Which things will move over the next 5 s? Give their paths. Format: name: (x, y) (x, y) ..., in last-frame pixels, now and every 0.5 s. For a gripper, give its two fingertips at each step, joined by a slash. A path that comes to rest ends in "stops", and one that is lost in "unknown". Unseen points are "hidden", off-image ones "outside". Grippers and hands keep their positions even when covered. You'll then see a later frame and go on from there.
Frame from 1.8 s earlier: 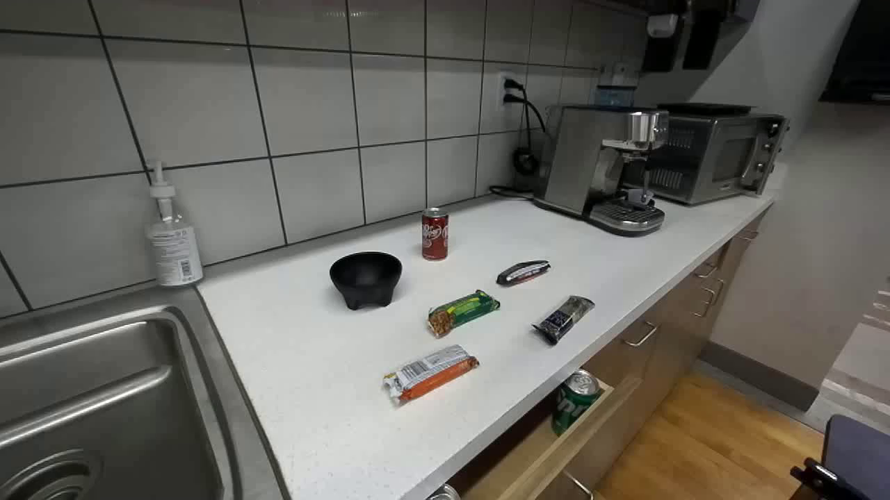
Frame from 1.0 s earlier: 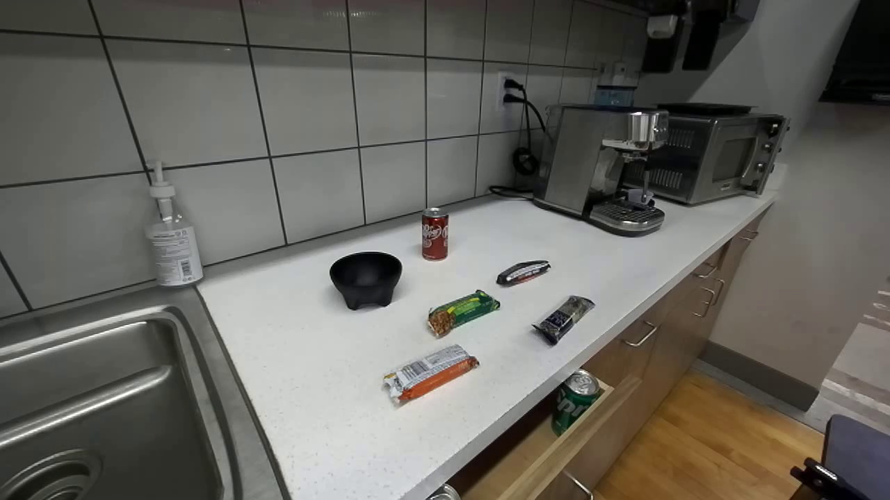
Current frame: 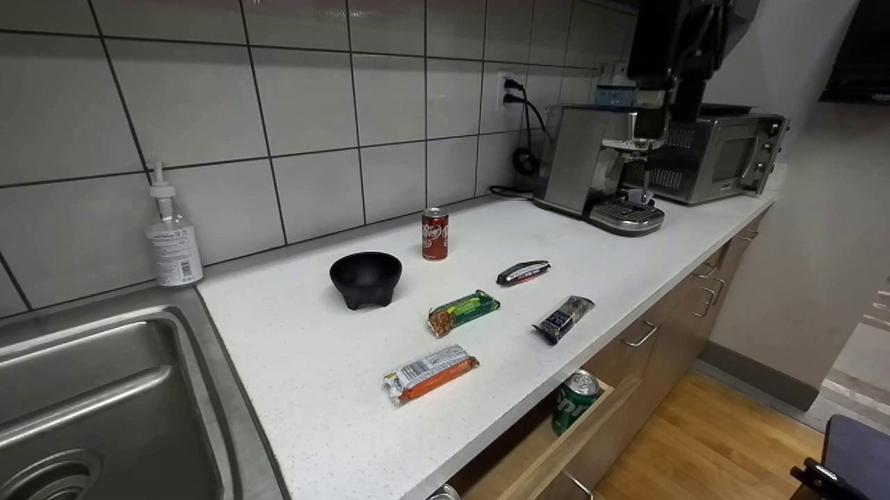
gripper: (678, 123)/(650, 139) (678, 163)/(653, 186) (685, 198)/(664, 228) (681, 225)/(661, 261) (660, 248)/(639, 288) (645, 278)/(620, 318) (621, 306)/(593, 346) (607, 345)/(579, 389) (600, 384)/(575, 434) (588, 407)/(563, 459) (575, 416)/(547, 466)

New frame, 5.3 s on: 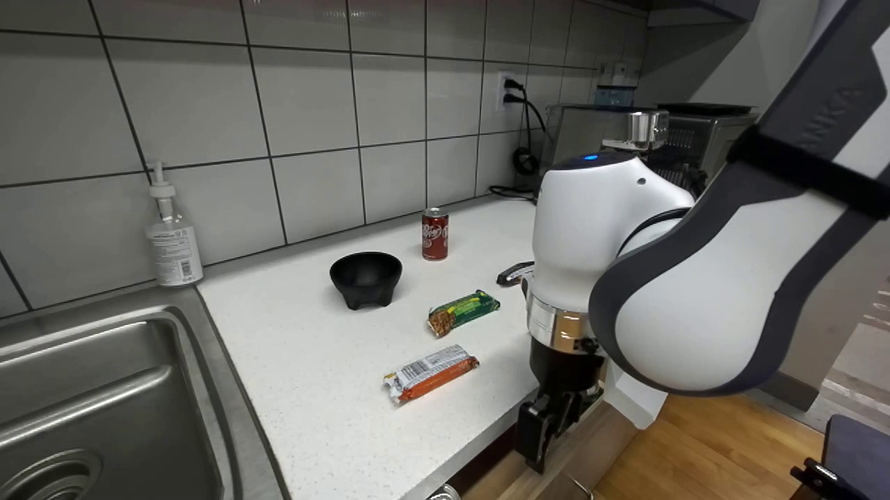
wooden drawer: (545, 447) (545, 447) (545, 447) (545, 447) (548, 449) (558, 449) (568, 450) (583, 451) stops
green soda can: (576, 403) hidden hidden hidden hidden hidden hidden hidden hidden (651, 458) (651, 458)
gripper: (567, 417)/(538, 466) (557, 420)/(524, 465) (560, 428)/(526, 473) (561, 430)/(526, 473) (566, 433)/(530, 477) (581, 445)/(545, 491) (608, 466)/outside (651, 493)/outside (652, 480)/outside (663, 433)/(615, 479) (690, 398)/(646, 448)

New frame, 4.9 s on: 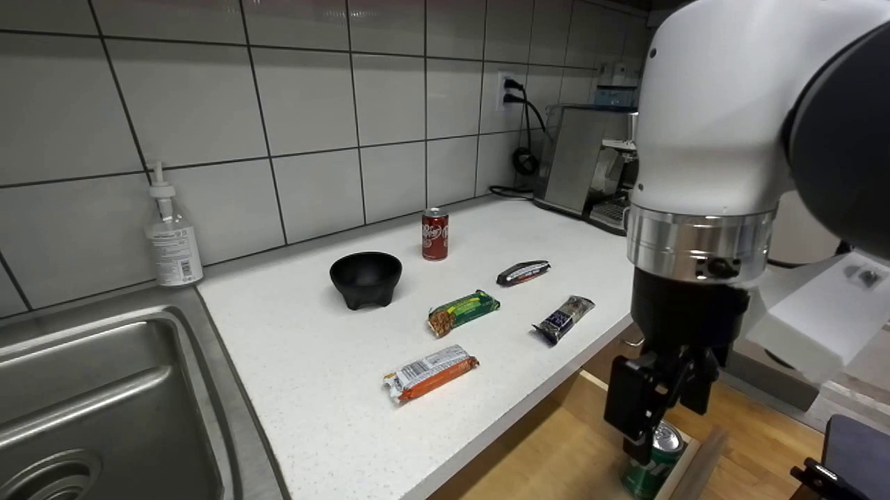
gripper: (686, 407)/(639, 455) (685, 383)/(648, 439) (643, 364)/(592, 411) (584, 355)/(511, 386) (547, 353)/(463, 365) (523, 375)/(440, 364) (493, 388)/(425, 357) (491, 385)/(434, 350) (478, 382)/(429, 347) (466, 383)/(422, 349) (454, 385)/(412, 351)

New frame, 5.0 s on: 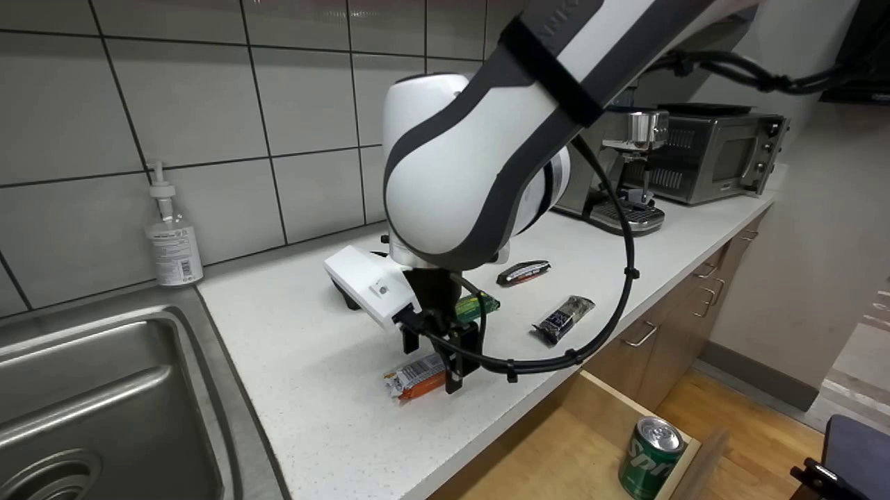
orange and white snack bar: (430, 374) (428, 374) (426, 375) (435, 386) (458, 409) (491, 443) (515, 474) (523, 487) hidden hidden hidden
gripper: (454, 385)/(412, 351) (442, 384)/(418, 364) (438, 383)/(419, 367) (439, 391)/(418, 375) (480, 412)/(455, 394) (518, 447)/(489, 428) (539, 480)/(507, 458) (548, 494)/(516, 470) (566, 497)/(504, 449) (552, 457)/(485, 404) (549, 409)/(485, 363)

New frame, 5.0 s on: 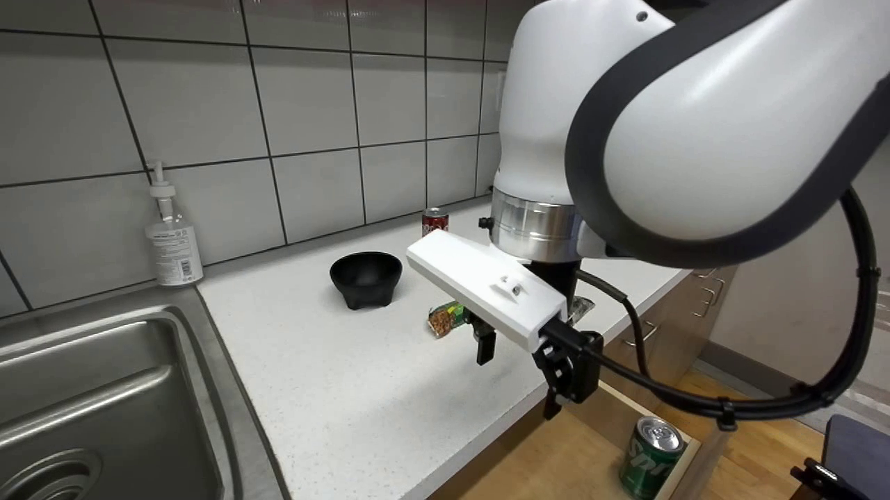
green granola bar: (463, 312) (463, 312) (463, 312) (463, 312) (463, 312) (463, 312) (463, 312) (461, 311) (455, 307) (462, 311) (492, 346)
gripper: (549, 409)/(485, 363) (539, 358)/(483, 319) (525, 327)/(477, 294) (514, 318)/(473, 290) (501, 315)/(465, 289) (484, 309)/(449, 285) (480, 314)/(445, 291) (471, 315)/(451, 302) (464, 310)/(450, 300) (472, 314)/(455, 304) (505, 349)/(484, 337)

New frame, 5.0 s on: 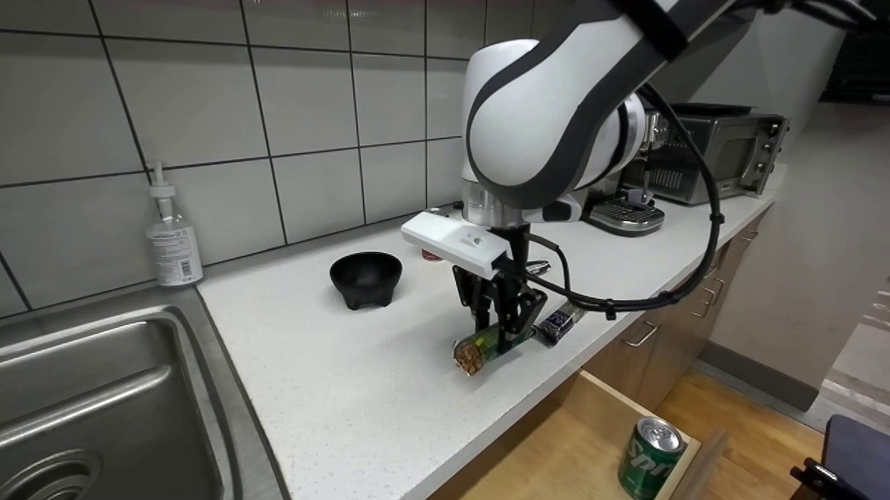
green granola bar: (492, 346) (519, 393) (552, 435) (583, 467) (588, 472) (579, 489) (574, 497) stops
gripper: (505, 349)/(484, 337) (533, 395)/(507, 381) (573, 438)/(541, 421) (608, 476)/(574, 457) (613, 480)/(578, 459) (627, 482)/(565, 445) (631, 458)/(551, 413) (625, 394)/(553, 356) (619, 349)/(551, 320) (621, 324)/(554, 301) (632, 331)/(566, 311)

